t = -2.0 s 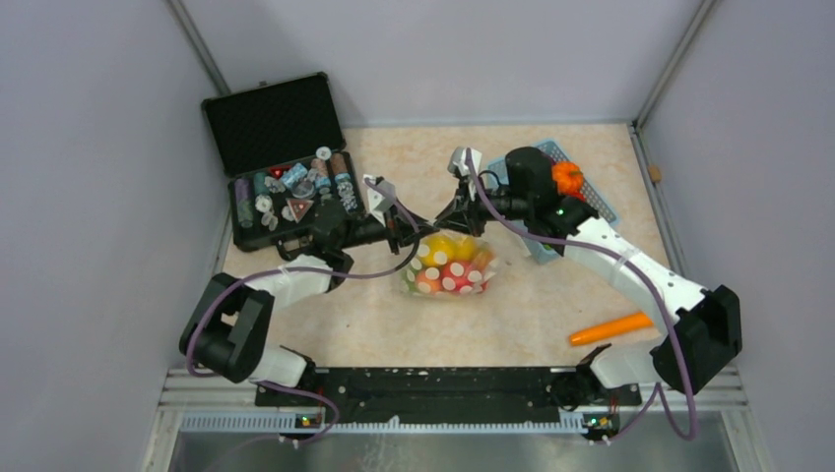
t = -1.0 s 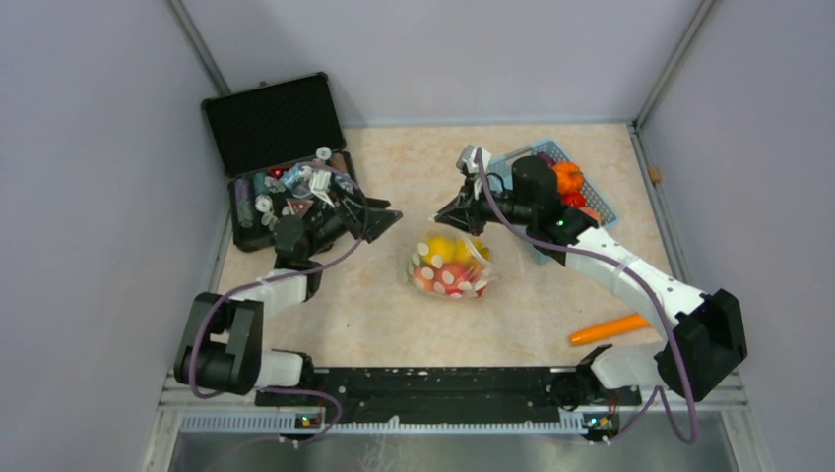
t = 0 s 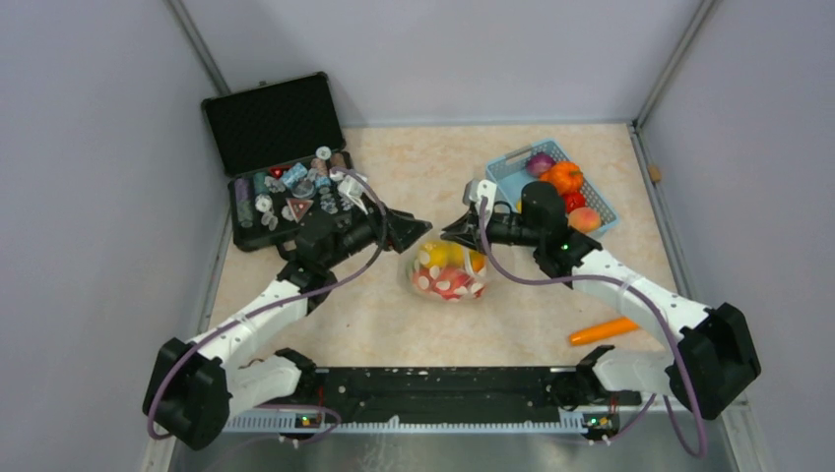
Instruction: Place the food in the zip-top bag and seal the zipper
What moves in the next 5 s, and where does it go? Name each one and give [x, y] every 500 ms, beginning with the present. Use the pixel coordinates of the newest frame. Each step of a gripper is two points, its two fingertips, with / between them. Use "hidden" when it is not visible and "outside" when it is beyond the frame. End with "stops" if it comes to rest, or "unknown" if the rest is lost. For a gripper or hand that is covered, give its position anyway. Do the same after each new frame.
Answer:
robot's left gripper: [415, 216]/[431, 224] [428, 235]/[431, 247] [441, 237]/[442, 244] [442, 239]/[442, 239] [442, 226]/[443, 238] [445, 231]/[446, 241] [446, 241]/[446, 241] [447, 239]/[447, 239] [441, 251]/[441, 251] [444, 267]/[444, 267] [415, 316]/[415, 316]
robot's right gripper: [441, 233]/[442, 231] [441, 239]/[441, 237] [441, 238]/[441, 236] [441, 237]/[441, 235] [449, 236]/[449, 234] [446, 238]/[446, 236] [446, 239]/[446, 237] [447, 237]/[447, 235] [456, 250]/[456, 248] [457, 260]/[457, 258] [459, 257]/[459, 254]

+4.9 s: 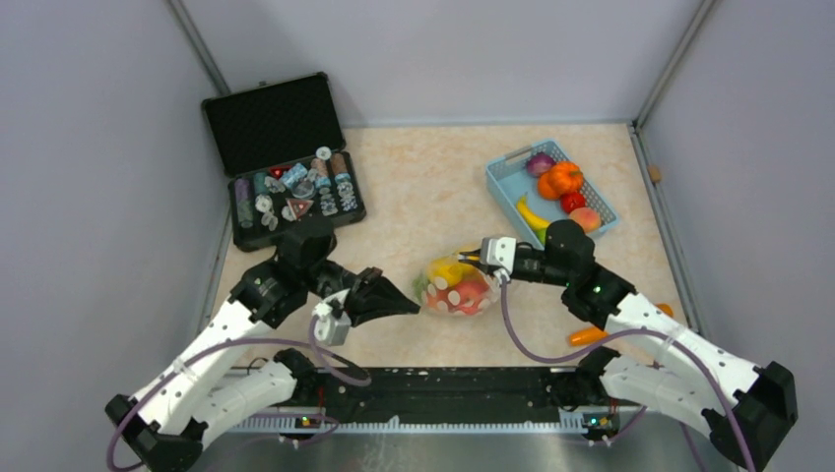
robot's left gripper: [420, 311]/[420, 311] [405, 334]/[405, 334] [410, 328]/[403, 339] [445, 264]/[436, 299] [461, 244]/[459, 279] [471, 252]/[471, 252] [460, 243]/[460, 243] [452, 244]/[452, 244] [454, 245]/[454, 245] [452, 248]/[452, 248] [443, 239]/[443, 239]
robot's right gripper: [459, 257]/[459, 254] [458, 257]/[459, 255] [458, 259]/[458, 256] [452, 255]/[452, 253] [450, 256]/[450, 254] [449, 254]/[450, 252] [457, 240]/[458, 237] [458, 239]/[459, 237] [447, 245]/[447, 242] [441, 233]/[442, 231] [447, 245]/[448, 243]

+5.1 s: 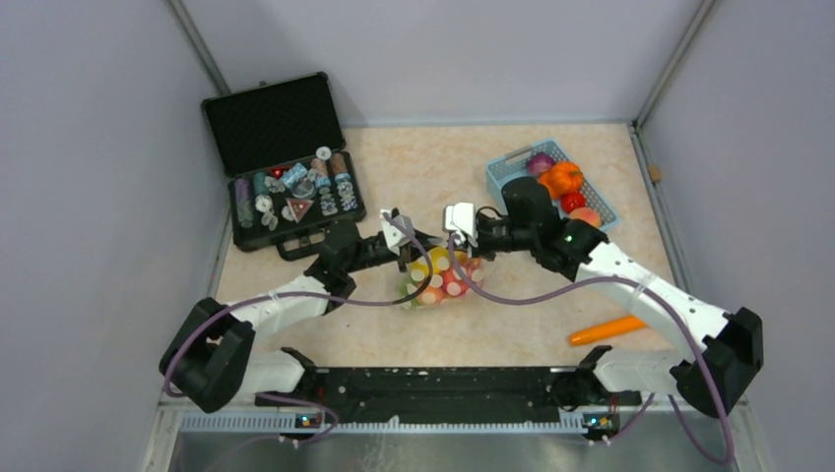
polka-dot zip-top bag of toy food: [441, 276] [437, 274] [437, 275] [438, 277] [440, 279] [442, 279] [443, 279] [445, 275] [447, 271] [452, 270] [457, 269]
robot's left gripper: [443, 240]/[443, 240] [440, 243]/[440, 243] [440, 242]/[440, 242] [443, 250]/[443, 250] [444, 256]/[444, 256] [444, 254]/[444, 254] [450, 240]/[451, 250] [452, 231]/[454, 241] [450, 233]/[450, 233] [448, 231]/[448, 231] [450, 221]/[457, 250]
robot's right gripper: [447, 245]/[447, 243] [446, 234]/[446, 232] [451, 235]/[451, 234] [451, 250]/[455, 216] [443, 252]/[442, 235] [441, 246]/[441, 244] [443, 241]/[443, 238] [443, 234]/[443, 231] [444, 233]/[444, 231] [455, 232]/[455, 230] [451, 227]/[451, 225]

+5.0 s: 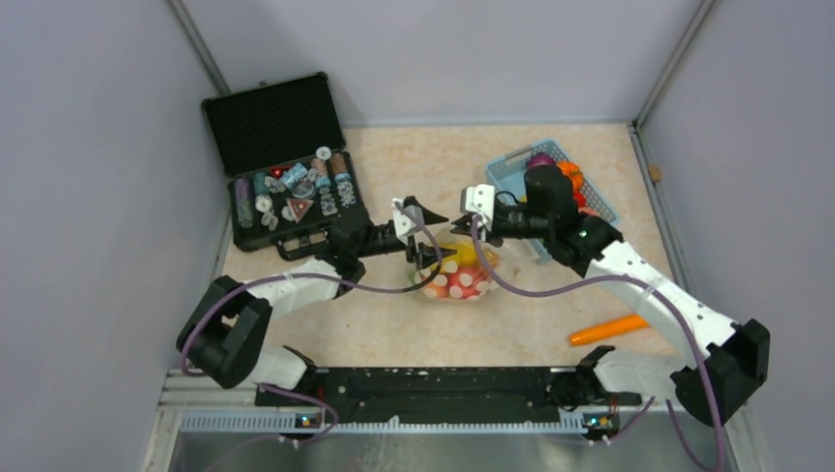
robot's left gripper: [450, 222]/[457, 250] [459, 230]/[459, 230] [449, 230]/[449, 230] [447, 220]/[452, 239] [452, 226]/[452, 226] [439, 211]/[448, 232] [387, 202]/[417, 225] [376, 180]/[409, 188] [405, 203]/[431, 222] [428, 218]/[441, 252] [451, 225]/[452, 229]
robot's right gripper: [450, 227]/[451, 225] [453, 227]/[453, 225] [454, 226]/[455, 224] [452, 228]/[452, 226] [457, 227]/[457, 225] [457, 230]/[459, 223] [451, 213]/[468, 186] [462, 208]/[482, 199] [448, 218]/[464, 208] [460, 217]/[476, 198] [456, 226]/[467, 207]

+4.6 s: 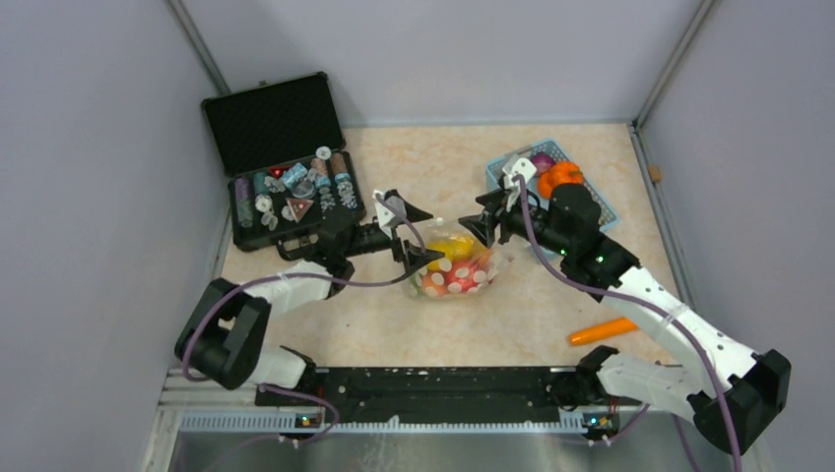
robot's left gripper: [434, 218]/[445, 252] [452, 226]/[452, 226] [450, 231]/[450, 231] [451, 233]/[451, 233] [451, 233]/[451, 233] [449, 227]/[449, 227] [456, 225]/[459, 238] [462, 231]/[462, 231] [454, 214]/[454, 214] [448, 210]/[448, 210] [436, 211]/[465, 232]
robot's right gripper: [460, 217]/[475, 199] [453, 229]/[464, 209] [444, 227]/[450, 208] [440, 231]/[441, 220] [438, 225]/[438, 224] [445, 226]/[445, 224] [448, 226]/[448, 224] [450, 228]/[451, 227] [454, 220]/[455, 218] [465, 214]/[466, 213] [462, 210]/[463, 208]

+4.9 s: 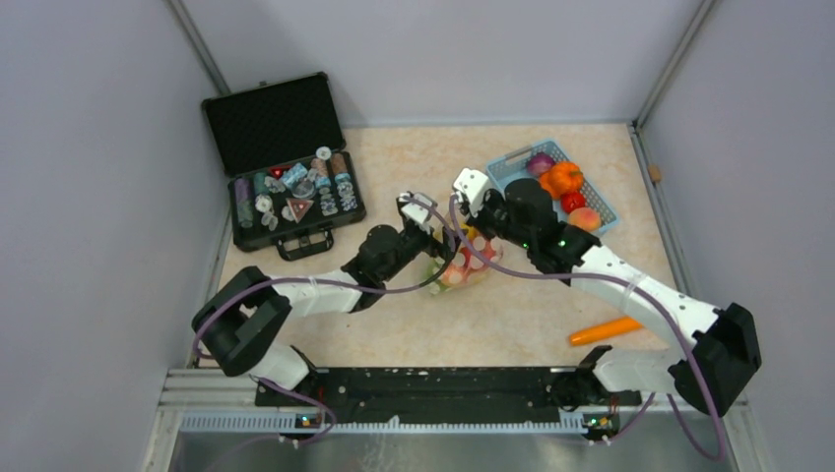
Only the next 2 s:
polka-dot zip-top bag of toy food: [463, 259] [462, 259] [461, 259] [450, 259] [438, 259]
robot's left gripper: [436, 208]/[466, 228] [446, 220]/[470, 242] [463, 232]/[463, 232] [454, 232]/[454, 232] [446, 230]/[446, 230]

